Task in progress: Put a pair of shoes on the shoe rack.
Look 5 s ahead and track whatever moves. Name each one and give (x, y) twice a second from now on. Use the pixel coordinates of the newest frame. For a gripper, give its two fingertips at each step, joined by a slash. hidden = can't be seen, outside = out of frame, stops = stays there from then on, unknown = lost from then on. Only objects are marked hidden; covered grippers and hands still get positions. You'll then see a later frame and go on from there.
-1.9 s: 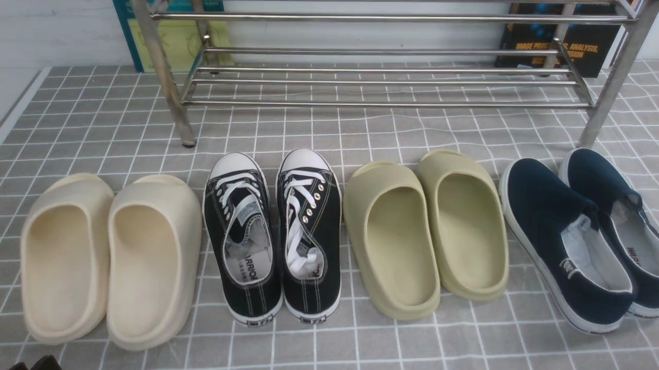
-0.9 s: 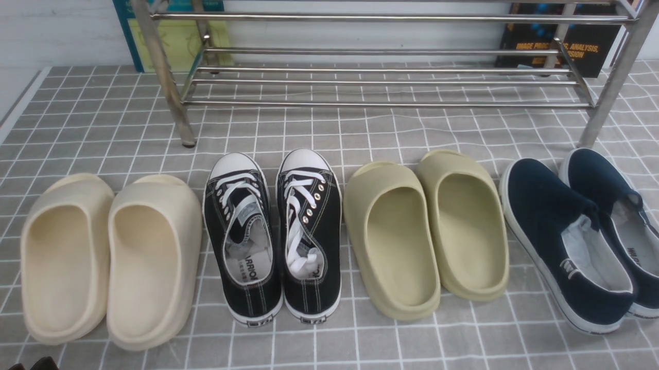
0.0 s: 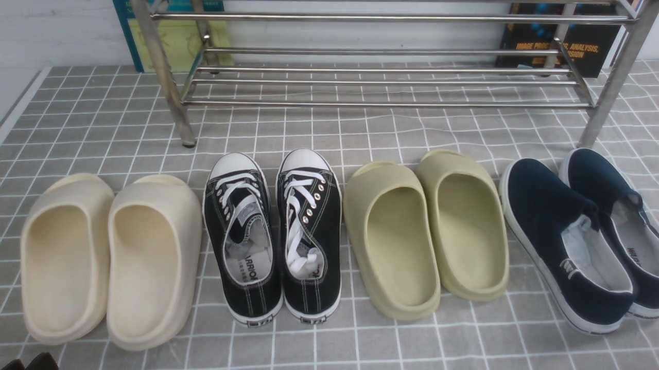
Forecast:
black lace-up sneaker: (243, 238) (243, 238) (243, 238) (243, 238) (243, 238) (243, 238) (243, 238) (243, 220) (243, 175) (242, 129) (244, 93)
robot's left gripper: outside/(45, 369) (32, 369)/(57, 363) (99, 349)/(92, 330) (52, 297)/(52, 285) outside (155, 235)/(171, 235) (197, 268)/(235, 265) (222, 272)/(222, 272) (215, 137)/(215, 137) (212, 139)/(213, 139) (225, 100)/(225, 100)

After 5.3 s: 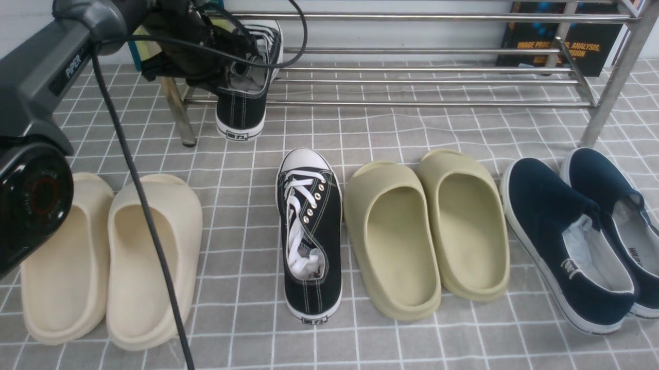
black lace-up sneaker: (248, 79) (256, 79) (254, 79) (255, 79) (258, 75) stops
robot's left gripper: (224, 87)/(224, 87) (222, 71)/(231, 69) (197, 42)/(201, 42) (263, 147)/(263, 147) (234, 129)/(234, 129) (245, 120)/(245, 120) (245, 110)/(246, 109) (205, 10)/(207, 10) (242, 216)/(245, 217) (270, 250)/(302, 249) (282, 276)/(300, 275)

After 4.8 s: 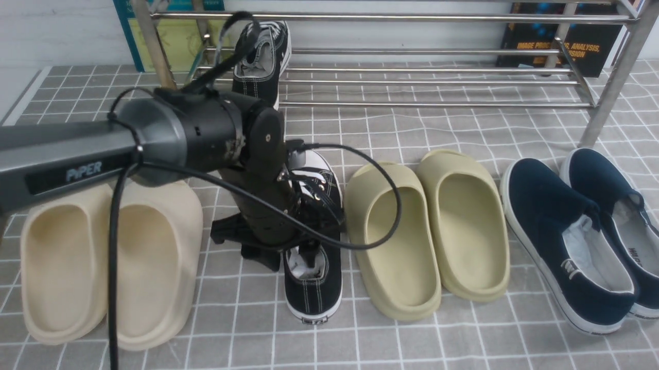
black lace-up sneaker: (310, 236) (307, 235) (318, 170) (323, 117) (319, 82) (317, 66) (320, 77) (322, 83) (320, 81) stops
robot's left gripper: (281, 266)/(312, 264) (282, 268)/(283, 268) (290, 186)/(292, 186) (297, 132)/(298, 132) (309, 94)/(310, 93) (301, 81)/(302, 81) (297, 66)/(310, 61) (308, 72)/(328, 71) (343, 140)/(343, 140) (333, 98)/(333, 98) (313, 38)/(313, 38)

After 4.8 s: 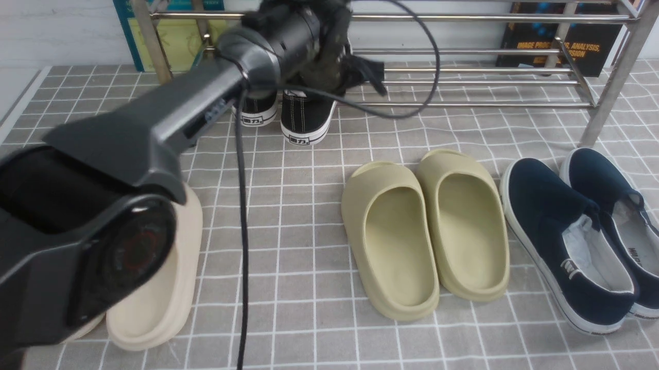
black lace-up sneaker: (316, 83) (316, 83) (316, 79) (323, 70) stops
robot's left gripper: (331, 87)/(331, 87) (288, 99)/(288, 99) (312, 136)/(312, 136) (327, 114)/(327, 114) (295, 36)/(295, 36) outside outside (26, 224)/(26, 224) (90, 240)/(90, 240) (32, 298)/(32, 298) (43, 369)/(43, 369)

